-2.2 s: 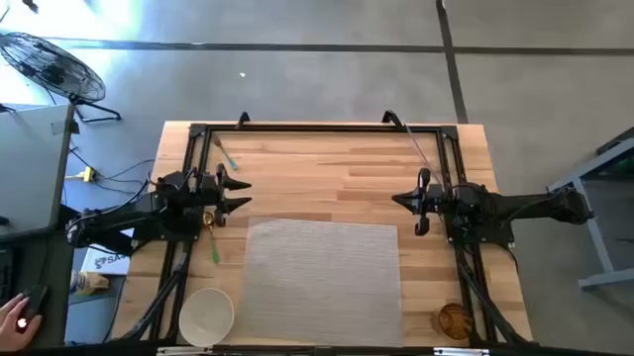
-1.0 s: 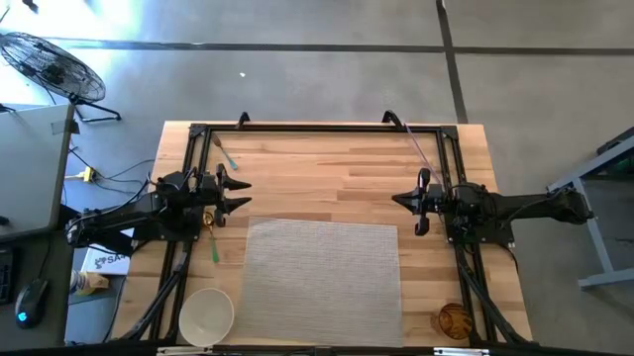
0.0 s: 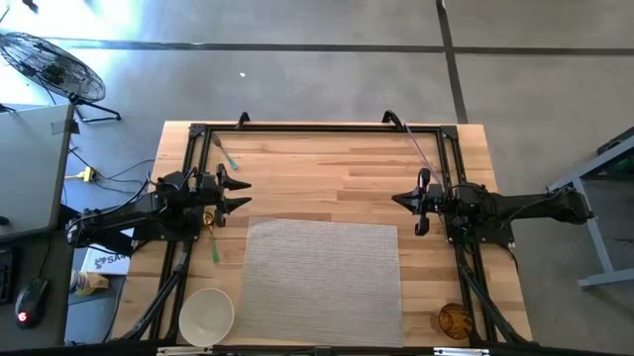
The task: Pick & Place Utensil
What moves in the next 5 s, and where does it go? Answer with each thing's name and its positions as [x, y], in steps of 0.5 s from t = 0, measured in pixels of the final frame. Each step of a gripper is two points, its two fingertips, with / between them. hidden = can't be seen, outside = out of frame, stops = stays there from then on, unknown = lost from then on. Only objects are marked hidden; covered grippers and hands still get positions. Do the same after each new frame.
white bowl: [206, 317] [206, 317] [206, 317] [206, 317] [206, 317] [206, 317] [206, 317] [206, 317] [202, 319] [203, 320] [227, 311]
robot's left gripper: [252, 188]/[252, 200] [252, 186]/[252, 197] [249, 203]/[244, 214] [248, 222]/[242, 234] [247, 260]/[237, 274] [232, 285]/[224, 299] [211, 283]/[208, 297] [209, 283]/[207, 297] [206, 289]/[204, 296] [208, 298]/[207, 298] [239, 283]/[239, 283]

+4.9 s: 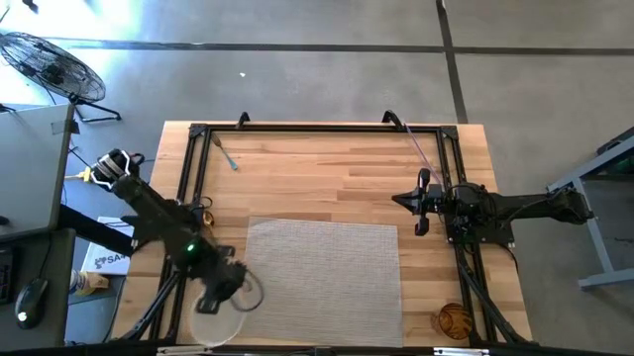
white bowl: [217, 317] [269, 283] [297, 276] [324, 270] [321, 271] [318, 276] stops
robot's left gripper: [229, 289]/[229, 289] [277, 258]/[277, 258] [317, 250]/[317, 250] [323, 245]/[323, 245] [321, 248]/[321, 248] [319, 251]/[319, 252] [322, 252]/[322, 253] [322, 252]/[322, 257] [324, 246]/[324, 254] [325, 226]/[324, 235] [315, 218]/[314, 227]

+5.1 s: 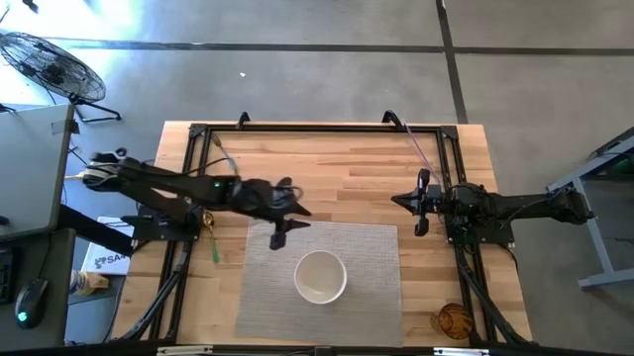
robot's left gripper: [311, 215]/[311, 225] [286, 199]/[287, 209] [284, 192]/[285, 202] [285, 187]/[286, 197] stops
robot's right gripper: [391, 199]/[391, 199] [392, 195]/[392, 195] [397, 182]/[397, 181] [391, 179]/[391, 179] [377, 199]/[377, 199] [400, 233]/[402, 230] [419, 268]/[432, 255] [432, 296]/[452, 280] [430, 316]/[454, 304] [432, 324]/[455, 310] [435, 329]/[457, 314]

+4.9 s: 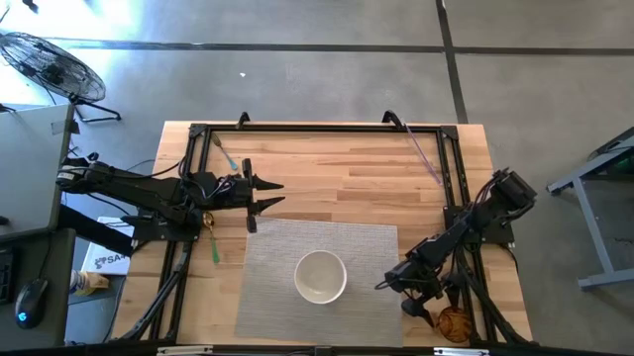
amber cup: [453, 323] [456, 326] [459, 327] [454, 316] [432, 290] [409, 264] [395, 237] [393, 228] [393, 225] [392, 228] [391, 230]
robot's right gripper: [435, 328]/[456, 313] [441, 333]/[460, 316] [446, 339]/[464, 321] [442, 334]/[461, 319] [422, 309]/[443, 299] [391, 271]/[414, 271] [379, 234]/[401, 243] [376, 228]/[398, 237] [375, 223]/[397, 233] [376, 230]/[398, 239] [372, 231]/[395, 241]

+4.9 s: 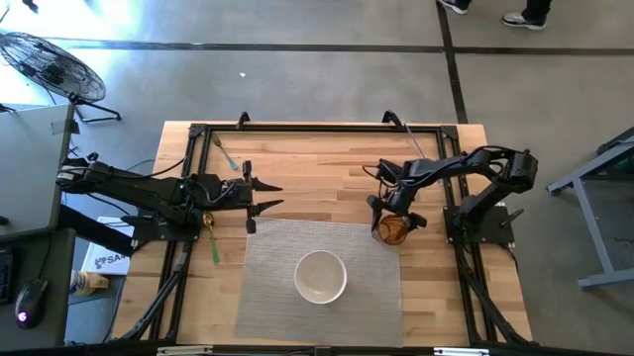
robot's right gripper: [372, 231]/[395, 241] [373, 231]/[395, 241] [374, 239]/[397, 248] [371, 239]/[394, 250] [369, 232]/[390, 243] [367, 227]/[388, 238] [367, 225]/[387, 235] [369, 222]/[389, 230] [370, 219]/[387, 227] [371, 217]/[383, 222] [377, 211]/[385, 214]

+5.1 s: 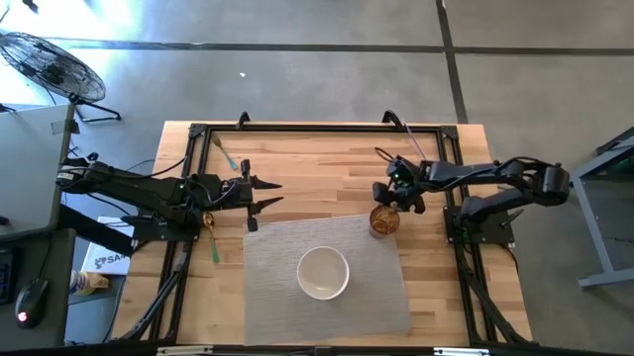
robot's right gripper: [378, 209]/[386, 211] [377, 209]/[385, 211] [376, 213]/[385, 215] [386, 219]/[395, 221] [391, 209]/[400, 211] [402, 217]/[409, 216] [405, 248]/[409, 241] [387, 245]/[390, 237] [386, 252]/[389, 244] [386, 259]/[389, 251] [394, 263]/[396, 255]

